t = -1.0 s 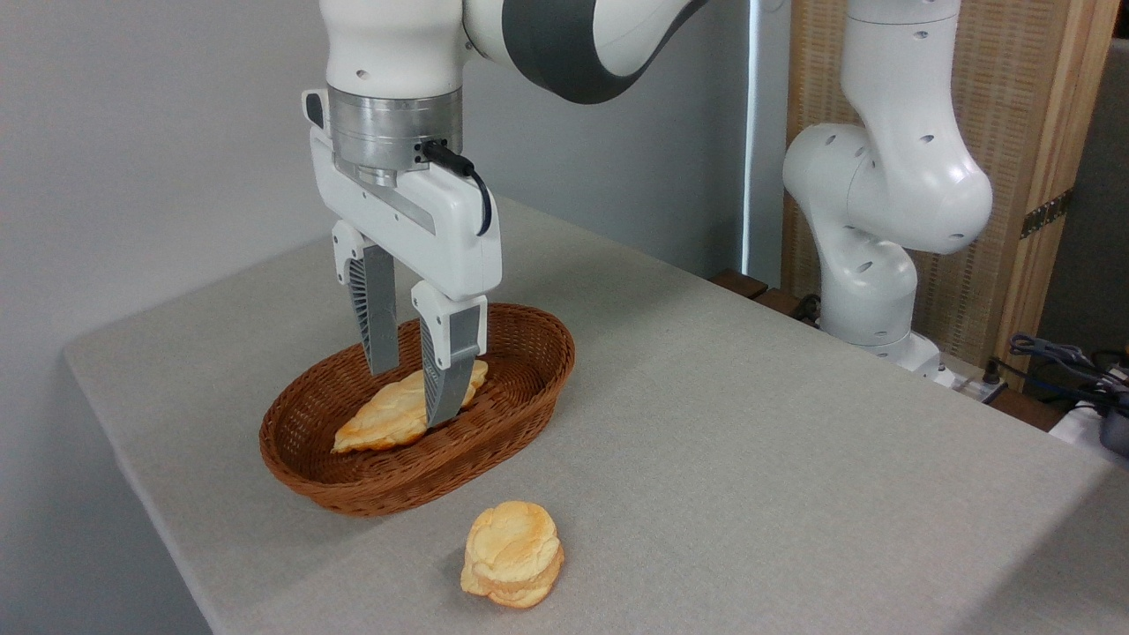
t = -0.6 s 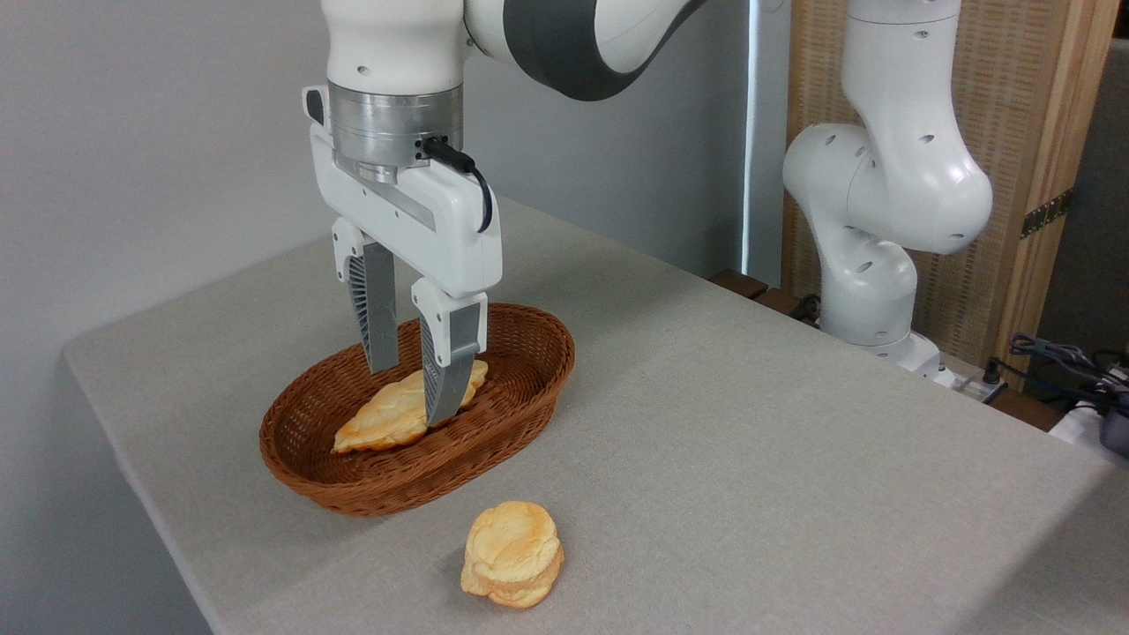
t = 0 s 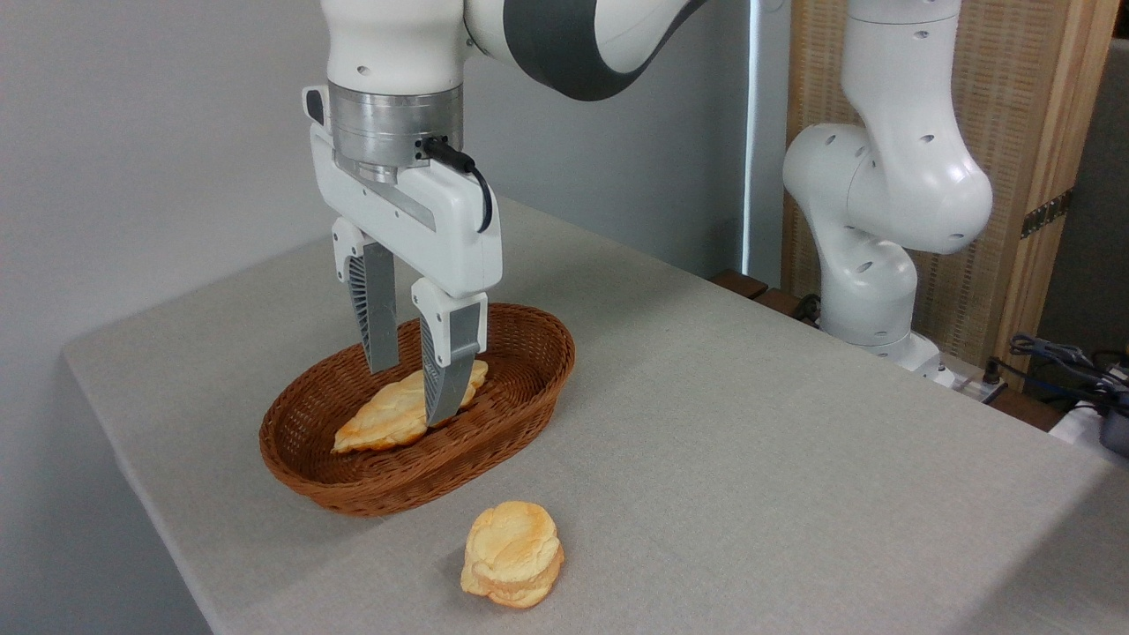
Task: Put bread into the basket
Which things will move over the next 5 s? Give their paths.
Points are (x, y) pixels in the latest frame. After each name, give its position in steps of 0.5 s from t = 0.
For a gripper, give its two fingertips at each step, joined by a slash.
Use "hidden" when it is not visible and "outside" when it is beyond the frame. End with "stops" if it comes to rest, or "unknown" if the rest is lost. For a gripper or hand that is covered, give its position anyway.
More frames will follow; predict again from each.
round golden bread bun: (512, 554) (512, 554) (512, 554) (504, 546) (496, 537) (489, 529) (486, 537) (480, 537) (432, 460) (407, 394) (416, 405)
white two-finger gripper: (383, 370)/(436, 425) (407, 369)/(466, 420) (457, 429)/(527, 480) (460, 462)/(530, 516) (464, 494)/(532, 553) (468, 527)/(534, 589) (475, 532)/(523, 578) (471, 529)/(511, 568) (423, 454)/(459, 494) (400, 388)/(429, 427) (404, 383)/(431, 420)

